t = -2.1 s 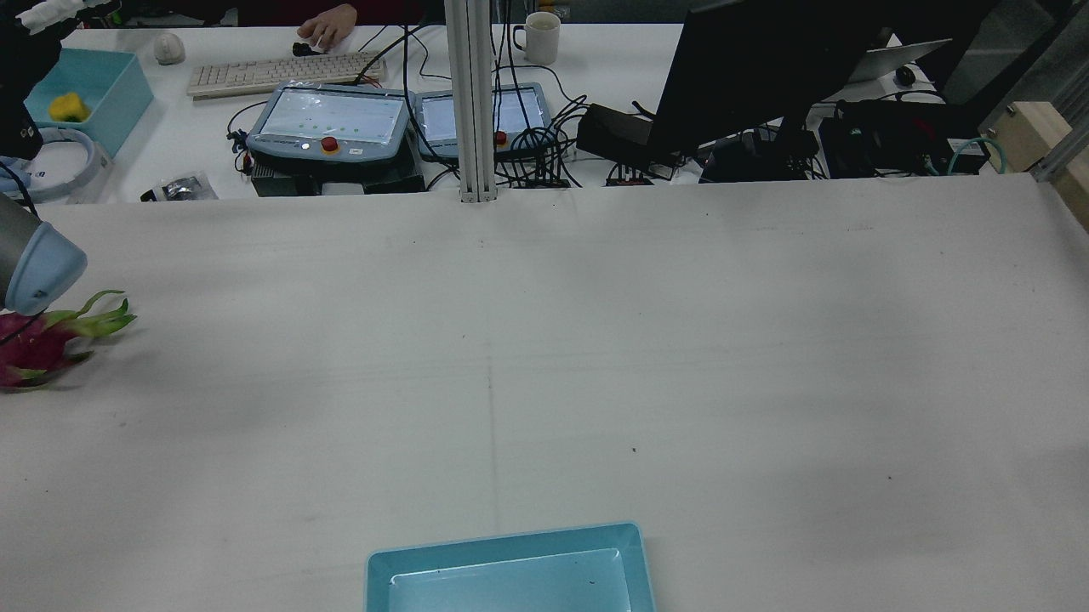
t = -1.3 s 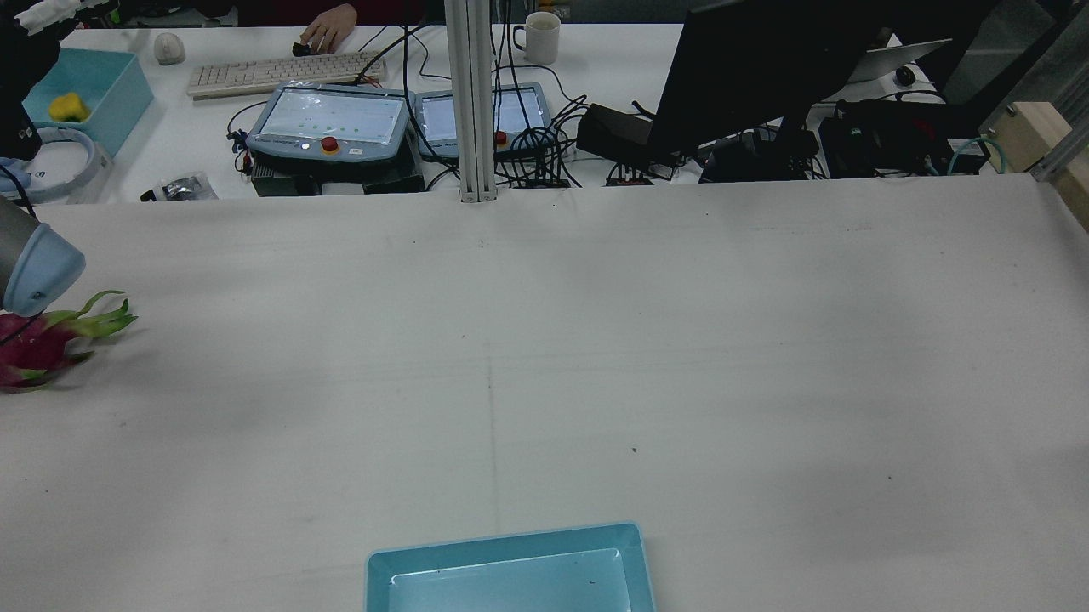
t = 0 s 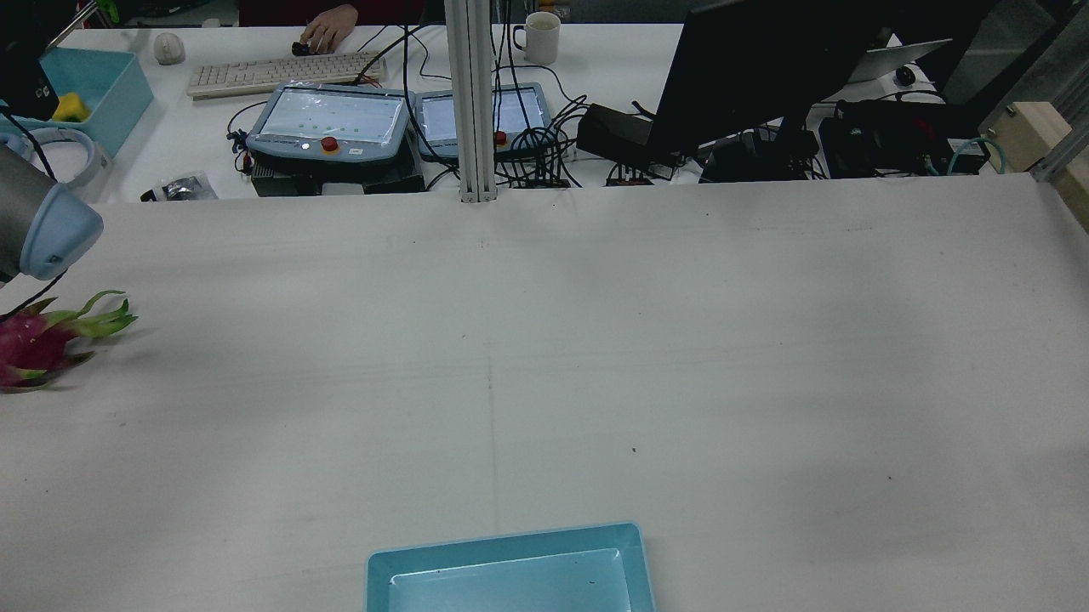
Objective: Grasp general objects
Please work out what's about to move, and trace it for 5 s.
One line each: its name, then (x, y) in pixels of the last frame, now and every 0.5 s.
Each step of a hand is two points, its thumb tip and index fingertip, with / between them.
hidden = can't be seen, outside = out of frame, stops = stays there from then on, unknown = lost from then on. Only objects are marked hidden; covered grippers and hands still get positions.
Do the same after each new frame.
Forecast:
black and white robot hand: (99, 0)/(116, 0) (67, 0)/(87, 0) outside outside outside (67, 120)/(123, 39) (46, 190)/(61, 94) outside (39, 282)/(2, 174) (60, 300)/(21, 191) (55, 311)/(9, 205)

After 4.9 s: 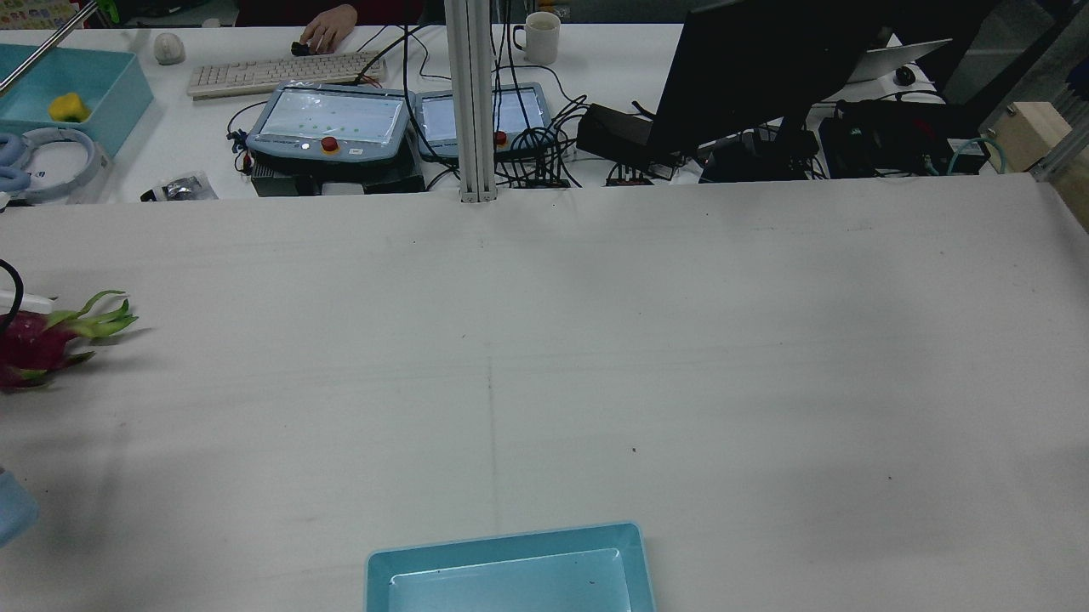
black and white robot hand: (53, 306)/(7, 199) (60, 327)/(16, 223) (85, 350)/(39, 250) (82, 361)/(39, 256) (78, 364)/(33, 260) (79, 367)/(34, 274) (90, 377)/(47, 292) (96, 381)/(51, 299) (99, 379)/(47, 315) (90, 370)/(38, 332) (67, 360)/(28, 338)

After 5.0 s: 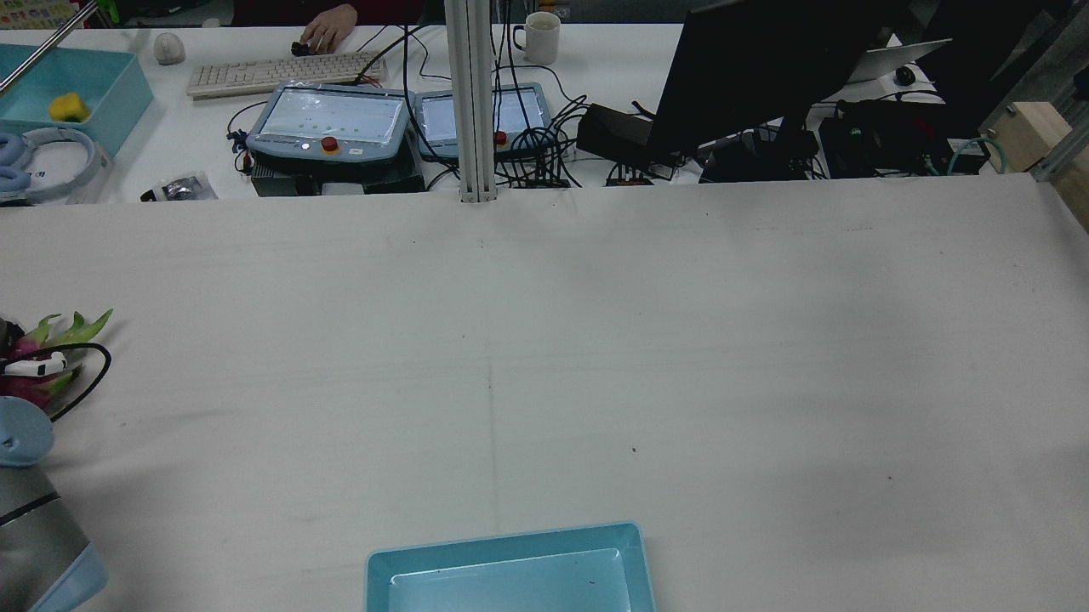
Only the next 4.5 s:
pink dragon fruit: (36, 364) (69, 338) (186, 277) (225, 230) (318, 244) (440, 314) (517, 396) (571, 487) (610, 552) (641, 601)
black and white robot hand: (65, 362)/(25, 340) (104, 323)/(65, 300) (208, 244)/(191, 224) (208, 195)/(241, 180) (275, 213)/(342, 189) (390, 286)/(470, 252) (470, 370)/(556, 332) (526, 470)/(614, 419) (569, 545)/(657, 479) (604, 601)/(694, 524)

